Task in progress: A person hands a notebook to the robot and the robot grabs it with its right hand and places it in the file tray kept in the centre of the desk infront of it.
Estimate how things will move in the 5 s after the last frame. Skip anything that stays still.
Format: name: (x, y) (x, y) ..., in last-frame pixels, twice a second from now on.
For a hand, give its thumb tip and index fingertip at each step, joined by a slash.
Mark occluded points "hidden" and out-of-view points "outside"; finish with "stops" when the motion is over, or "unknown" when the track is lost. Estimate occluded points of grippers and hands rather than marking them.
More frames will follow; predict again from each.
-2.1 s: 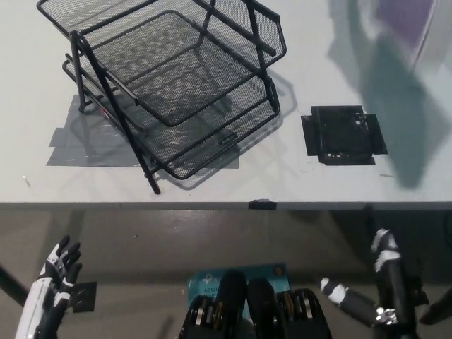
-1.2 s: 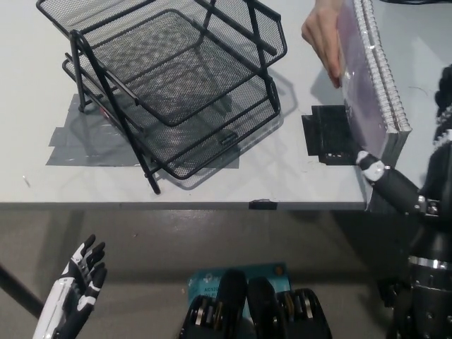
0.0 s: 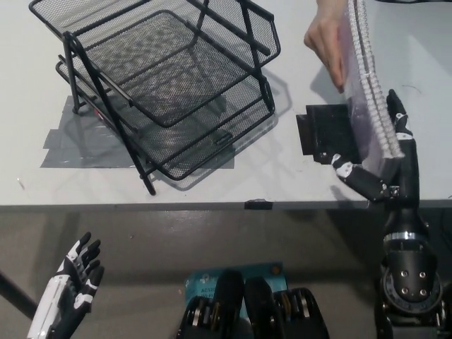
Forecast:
purple spiral notebook with brown back: (367, 83) (350, 112) (367, 123) (397, 113) (427, 73) (408, 30) (346, 30) (309, 25) (300, 18) (275, 4) (209, 28)
left robot hand: (102, 267)/(90, 232) (102, 265)/(90, 230) (103, 262)/(90, 228) (103, 262)/(90, 228) (103, 261)/(90, 227) (102, 260)/(90, 226) (103, 261)/(92, 226) (104, 261)/(93, 226) (105, 257)/(94, 223) (107, 254)/(96, 219) (110, 252)/(99, 217)
right robot hand: (334, 156)/(391, 90) (331, 126)/(395, 106) (354, 131)/(405, 125) (405, 115)/(431, 115) (446, 97)/(451, 99) outside (376, 0)/(414, 0) (302, 0)/(353, 0) (291, 0)/(339, 0) (258, 0)/(282, 0) (198, 16)/(179, 16)
human hand: (359, 64)/(341, 92) (336, 68)/(320, 95) (339, 66)/(318, 105) outside outside outside outside outside outside outside outside

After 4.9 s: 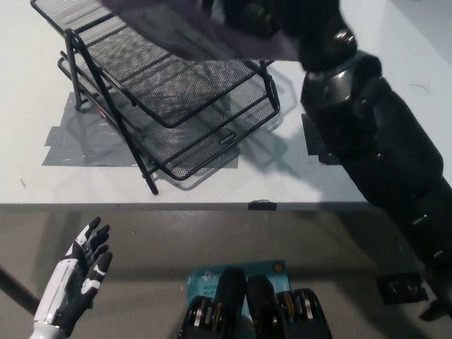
purple spiral notebook with brown back: (210, 18) (201, 69) (230, 85) (225, 77) (200, 58) (198, 49) (201, 41) (197, 38) (179, 37) (178, 31) (179, 32)
left robot hand: (110, 253)/(99, 218) (107, 251)/(100, 215) (111, 249)/(103, 211) (117, 242)/(106, 208) (123, 245)/(110, 208) (126, 246)/(112, 208) (129, 245)/(116, 206) (134, 245)/(122, 206) (137, 244)/(127, 205) stops
right robot hand: (198, 0)/(180, 0) (201, 81)/(177, 80) (226, 102)/(200, 116) (220, 96)/(195, 110) (183, 75)/(155, 84) (181, 67)/(152, 72) (200, 58)/(174, 60) (198, 55)/(172, 55) (175, 54)/(146, 53) (178, 53)/(152, 38) (185, 62)/(142, 20)

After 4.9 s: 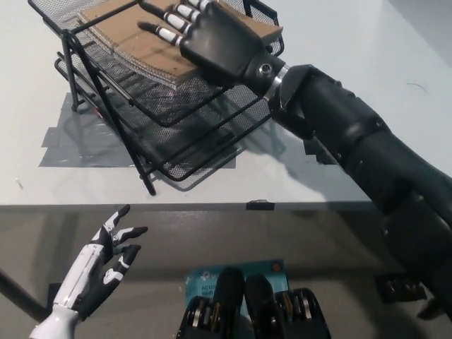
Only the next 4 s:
purple spiral notebook with brown back: (178, 32) (181, 31) (182, 34) (184, 36) (186, 39) (186, 41) (186, 41) (182, 43) (187, 41)
left robot hand: (140, 246)/(129, 206) (139, 249)/(129, 209) (139, 250)/(129, 209) (139, 250)/(129, 209) (140, 245)/(130, 204) (141, 236)/(131, 196) (140, 231)/(132, 193) (131, 249)/(124, 211) (121, 260)/(116, 220)
right robot hand: (182, 60)/(138, 25) (198, 71)/(161, 0) (217, 73)/(201, 0) (226, 73)/(227, 0) (247, 71)/(256, 0) (286, 71)/(282, 0) (324, 168)/(311, 82) (340, 309)/(339, 221) (336, 331)/(347, 270)

